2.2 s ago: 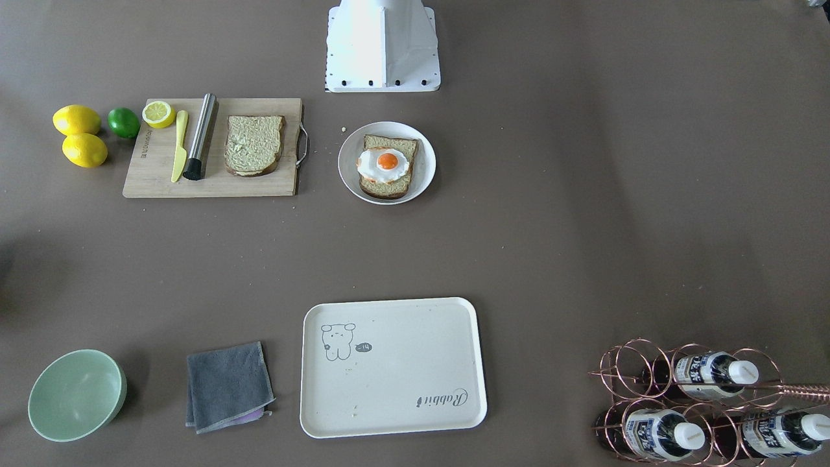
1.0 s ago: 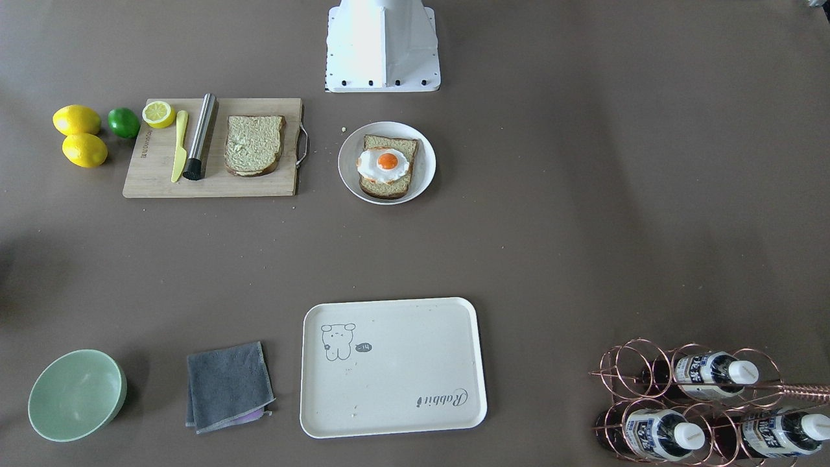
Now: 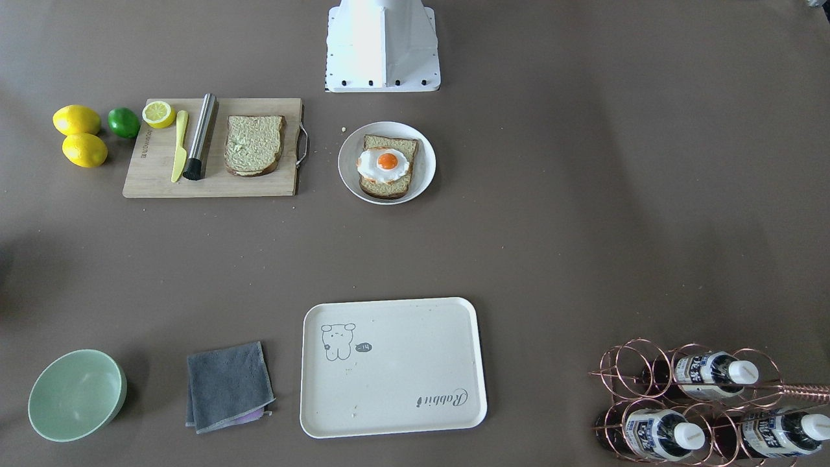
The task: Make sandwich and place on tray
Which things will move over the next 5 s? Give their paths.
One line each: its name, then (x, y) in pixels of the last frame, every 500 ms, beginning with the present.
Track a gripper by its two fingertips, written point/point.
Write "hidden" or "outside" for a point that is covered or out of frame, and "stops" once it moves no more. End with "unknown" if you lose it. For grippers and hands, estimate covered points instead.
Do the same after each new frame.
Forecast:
robot's right gripper: outside outside outside outside outside outside outside (78, 167)/(33, 175) (169, 148)/(127, 155) (229, 135)/(191, 142) (251, 130)/(218, 136)

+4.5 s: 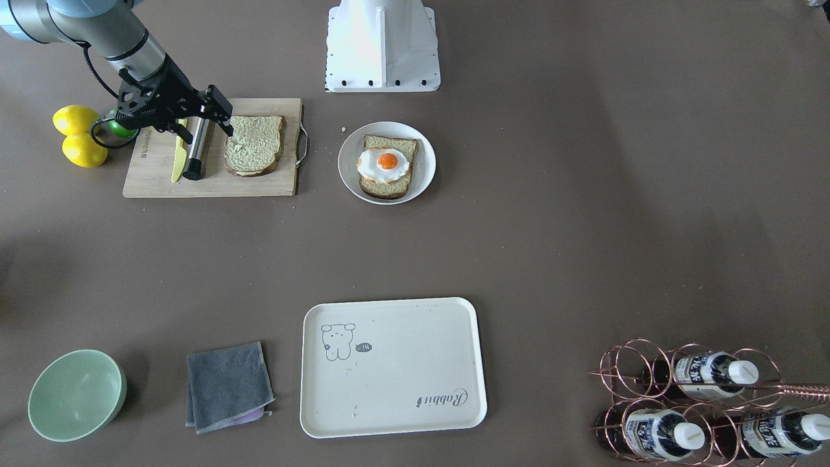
plain bread slice: (254, 145) (254, 145) (254, 145) (252, 144) (249, 142) (269, 145) (290, 149) (316, 152) (344, 155) (368, 156) (377, 153)
robot's right gripper: (230, 134)/(192, 142) (252, 130)/(219, 136) (251, 129)/(224, 133) (249, 129)/(224, 132) (242, 131)/(232, 132) (243, 131)/(240, 131) (267, 130)/(265, 131) (293, 128)/(291, 128) (325, 137)/(324, 138) (350, 132)/(349, 133) (358, 128)/(357, 129)

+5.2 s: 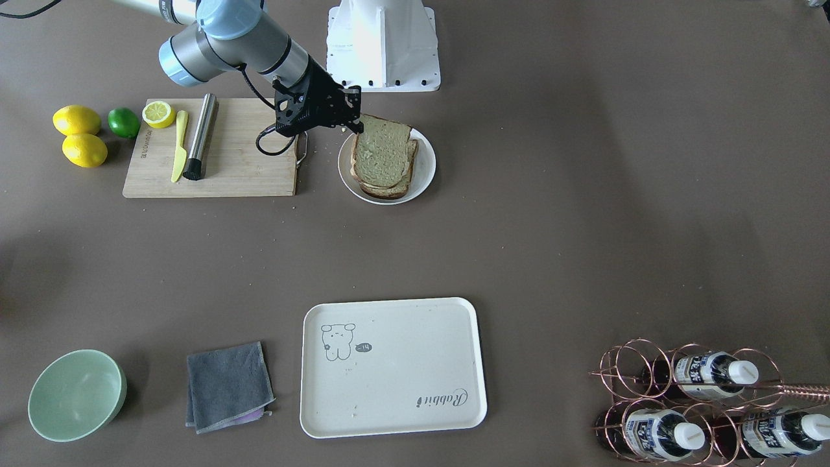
robot's left gripper: outside outside outside outside outside outside/(790, 140) (719, 167)/(678, 159) (588, 174)/(546, 167) (510, 172)/(471, 164) (457, 170)/(426, 163) (441, 168)/(422, 164)
robot's right gripper: (361, 131)/(359, 131) (363, 135)/(361, 135) (364, 135)/(363, 135) (367, 137)/(364, 138) (375, 131)/(351, 140) (349, 143)/(313, 154) (279, 169)/(241, 181) (203, 182)/(163, 196) (137, 187)/(94, 202) (120, 187)/(77, 201) (116, 187)/(73, 200)

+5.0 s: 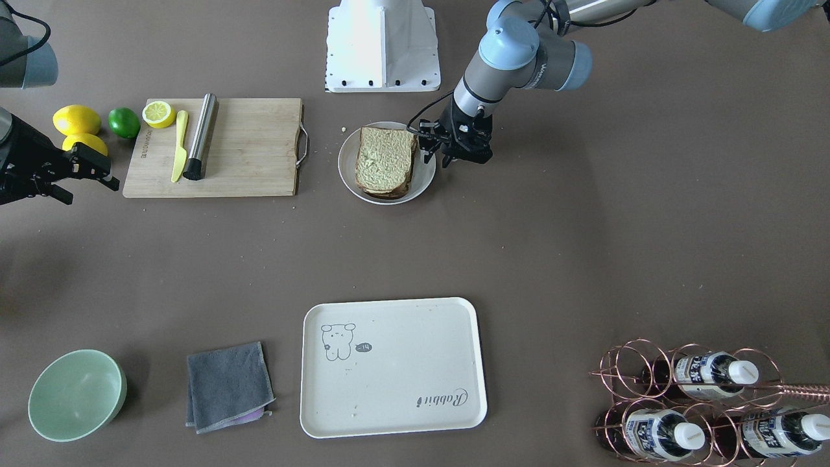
plain bread slice: (385, 160) (385, 160) (385, 160) (380, 156) (378, 170) (379, 202) (386, 259) (393, 315) (399, 365) (396, 367) (393, 369)
round white plate: (386, 163) (386, 163) (386, 163) (383, 160) (382, 173) (383, 203) (390, 258) (397, 313) (403, 361) (400, 363) (397, 365)
bread slice with fried egg: (388, 166) (388, 166) (388, 166) (384, 163) (382, 176) (383, 207) (390, 262) (396, 318) (402, 366) (399, 368) (395, 370)
robot's left gripper: (441, 168)/(421, 163) (436, 167)/(423, 164) (434, 166)/(425, 164) (427, 162)/(426, 162) (425, 166)/(424, 166) (431, 199)/(430, 199) (443, 275)/(442, 275) (451, 326)/(449, 326) (453, 346)/(451, 347) (446, 351)/(445, 351) (453, 348)/(432, 352)

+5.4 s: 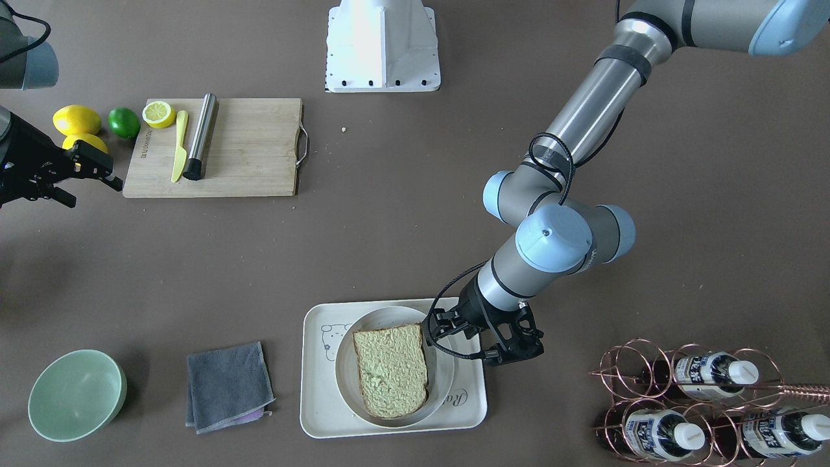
robot's left gripper: (461, 339)/(427, 345) (503, 291)/(460, 294) (598, 241)/(552, 234) (717, 205)/(666, 194) (782, 182)/(730, 170) outside/(778, 146) outside/(793, 129) outside outside outside outside
robot's right gripper: (119, 187)/(76, 203) (107, 195)/(63, 208) (48, 210)/outside outside outside outside outside outside outside outside outside

